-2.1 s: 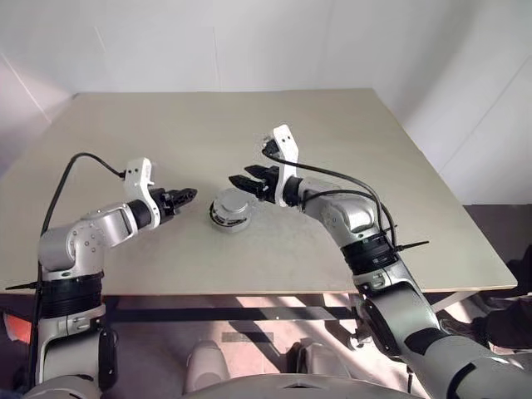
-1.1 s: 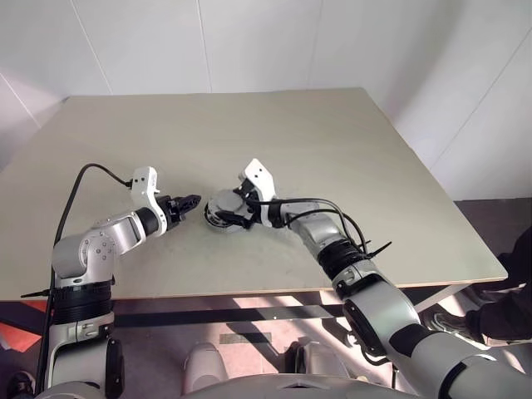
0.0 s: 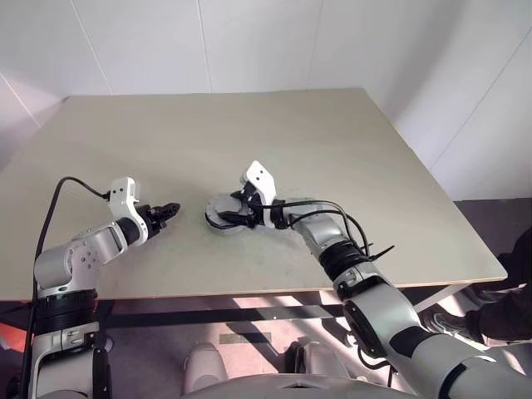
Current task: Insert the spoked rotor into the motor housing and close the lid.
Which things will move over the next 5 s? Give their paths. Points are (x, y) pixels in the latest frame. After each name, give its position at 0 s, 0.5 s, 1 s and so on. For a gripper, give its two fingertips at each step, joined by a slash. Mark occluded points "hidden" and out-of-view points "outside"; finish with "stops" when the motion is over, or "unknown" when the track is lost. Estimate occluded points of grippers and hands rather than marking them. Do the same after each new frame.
round silver motor lid: (227, 209) (225, 213) (225, 216) (226, 217) (228, 216) (230, 215) (231, 216) (227, 221) stops
left gripper: (180, 204)/(178, 209) (180, 204)/(178, 209) (180, 204)/(178, 209) (185, 205)/(182, 209) (208, 206)/(204, 213) (230, 208)/(225, 217) (229, 208)/(224, 217) (226, 207)/(222, 217) (207, 216)/(209, 224) (194, 209)/(193, 219) (210, 206)/(206, 214)
right gripper: (217, 214)/(230, 195) (217, 218)/(229, 198) (216, 221)/(227, 201) (217, 224)/(227, 202) (218, 223)/(228, 202) (219, 223)/(229, 202) (242, 215)/(256, 193) (259, 205)/(276, 200) (239, 216)/(254, 221) (233, 213)/(251, 221) (231, 212)/(249, 220)

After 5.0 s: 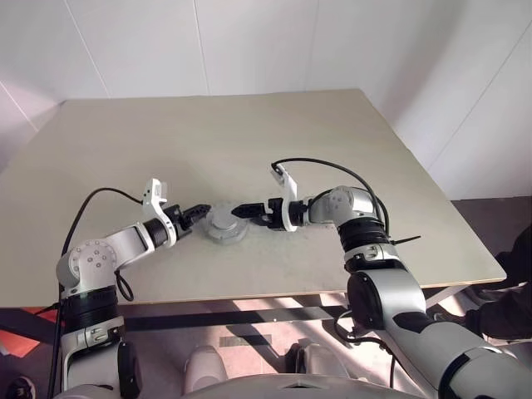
round silver motor lid: (225, 220) (226, 219) (221, 219) (219, 219) (219, 216) (219, 216) (221, 199) (209, 169) (200, 171) (187, 178) (157, 189)
round silver motor housing: (226, 226) (227, 225) (223, 224) (221, 224) (221, 222) (221, 222) (224, 204) (211, 175) (202, 177) (189, 185) (159, 196)
left gripper: (210, 206)/(206, 214) (212, 216)/(209, 223) (206, 215)/(206, 223) (205, 214)/(205, 223) (204, 212)/(202, 220) (204, 210)/(201, 219) (180, 181)/(175, 199) (177, 174)/(172, 194) (186, 164)/(185, 186) (191, 162)/(190, 183) (157, 175)/(158, 195)
right gripper: (231, 212)/(249, 220) (229, 211)/(248, 221) (221, 204)/(238, 218) (224, 209)/(236, 217) (225, 204)/(235, 213) (226, 204)/(235, 212) (232, 189)/(240, 197) (223, 160)/(231, 170) (212, 160)/(221, 171) (206, 164)/(216, 174) (211, 159)/(222, 170)

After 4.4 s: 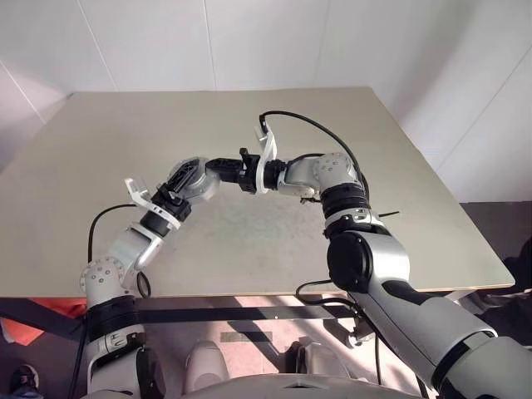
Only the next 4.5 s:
round silver motor lid: (193, 176) (163, 187) (133, 198) (110, 207) (101, 215) (97, 217) (91, 221) stops
round silver motor housing: (195, 183) (165, 194) (135, 204) (111, 213) (102, 220) (99, 222) (92, 226) stops
left gripper: (198, 160)/(197, 181) (164, 172)/(164, 192) (130, 185)/(132, 204) (102, 195)/(106, 213) (61, 197)/(65, 213) (115, 198)/(108, 202) (223, 207)/(198, 192) (222, 205)/(197, 190) stops
right gripper: (205, 165)/(215, 175) (210, 160)/(221, 171) (214, 154)/(227, 167) (216, 152)/(229, 165) (217, 158)/(231, 170) (242, 170)/(253, 168) (286, 190)/(296, 171) (284, 188)/(295, 170) (281, 186)/(293, 169) (280, 185)/(293, 169)

